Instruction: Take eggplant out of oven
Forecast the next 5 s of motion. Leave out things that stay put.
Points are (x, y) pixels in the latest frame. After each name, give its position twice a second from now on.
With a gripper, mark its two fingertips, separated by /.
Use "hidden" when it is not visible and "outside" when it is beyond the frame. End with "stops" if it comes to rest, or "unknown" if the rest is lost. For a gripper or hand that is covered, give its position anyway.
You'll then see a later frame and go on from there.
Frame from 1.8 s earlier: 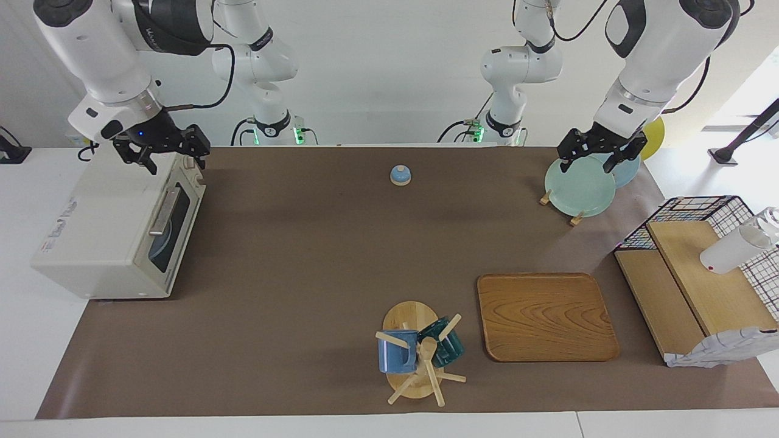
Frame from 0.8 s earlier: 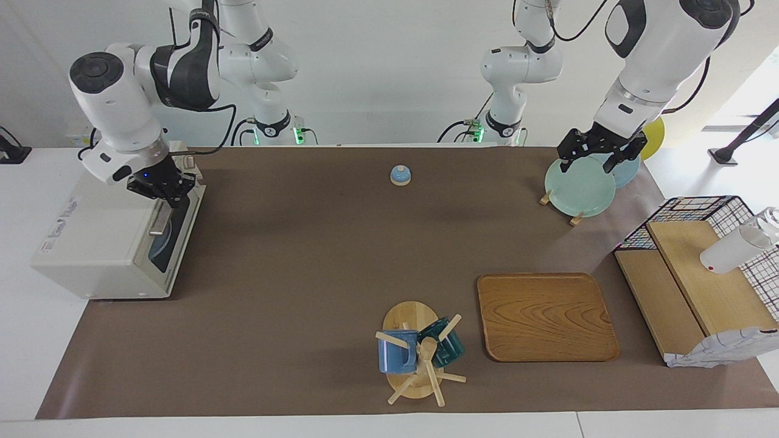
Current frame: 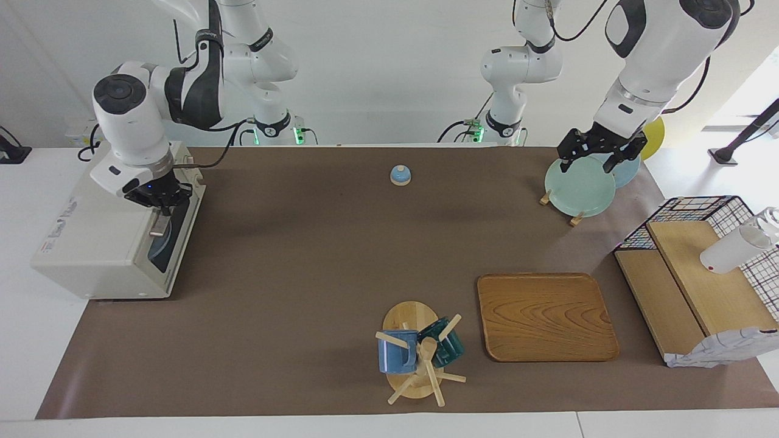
toaster oven door: (174, 229) (189, 234) (208, 241) (212, 245) stops
light blue plate: (155, 237) (157, 237) (163, 236) (167, 238) (171, 240) (173, 241) (178, 241) (234, 231) (297, 220) (370, 225) (397, 235)
dark purple eggplant: hidden (149, 237) (163, 232) (169, 234) (172, 235) (173, 236) (179, 236) (235, 227) (297, 217) (363, 224) (391, 235)
robot's right gripper: (166, 213)/(167, 213) (211, 229)/(211, 229) (241, 251)/(241, 251) (245, 254)/(245, 254) (247, 249)/(248, 249) (206, 233)/(224, 233) (209, 238)/(225, 236) (223, 232)/(225, 232) (329, 214)/(330, 214) (416, 228)/(417, 228) (425, 232)/(435, 233)

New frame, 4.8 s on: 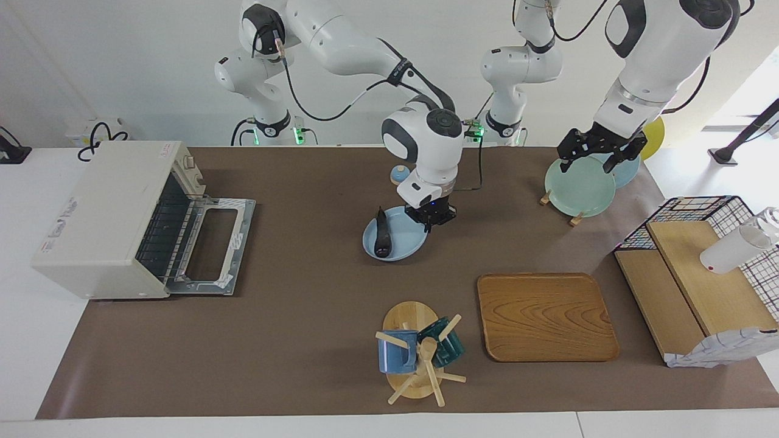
toaster oven door: (213, 246) (213, 246) (213, 246) (213, 246) (209, 242) (184, 230) (175, 229) stops
dark purple eggplant: (383, 235) (401, 236) (391, 237) (388, 237) (388, 237) (390, 239) (397, 242) (482, 255) (554, 290) (553, 313) (549, 316)
robot's left gripper: (566, 169)/(606, 169) (566, 169)/(606, 169) (552, 172)/(592, 171) (422, 212)/(456, 209) (375, 244)/(405, 244) (380, 247)/(403, 249) (388, 251)/(403, 252) (475, 264)/(492, 263) (551, 305)/(567, 305) (550, 320)/(566, 320) (544, 317)/(579, 318)
robot's right gripper: (427, 232)/(428, 232) (405, 232)/(419, 233) (296, 246)/(296, 246) (260, 244)/(260, 244) (247, 247)/(247, 247) (197, 214)/(198, 214) (170, 204)/(171, 204) (167, 181)/(185, 180) (152, 173)/(197, 170) (151, 177)/(195, 174) (143, 174)/(187, 172)

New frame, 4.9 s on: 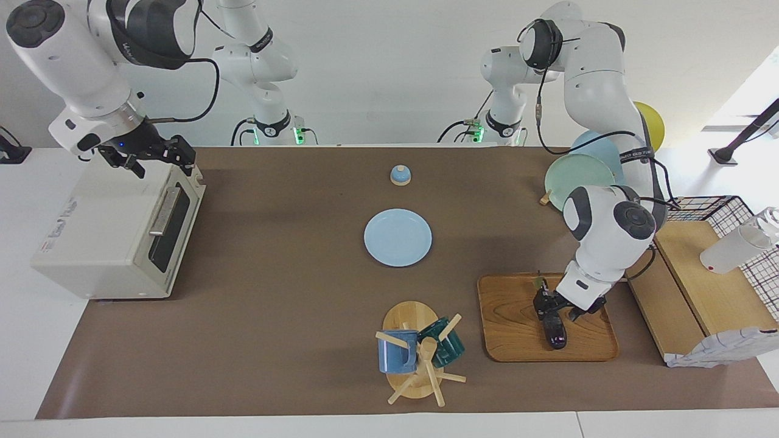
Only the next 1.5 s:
robot's left gripper: (544, 319)/(572, 319) (566, 287)/(604, 284) (582, 202)/(623, 199) (563, 176)/(602, 174)

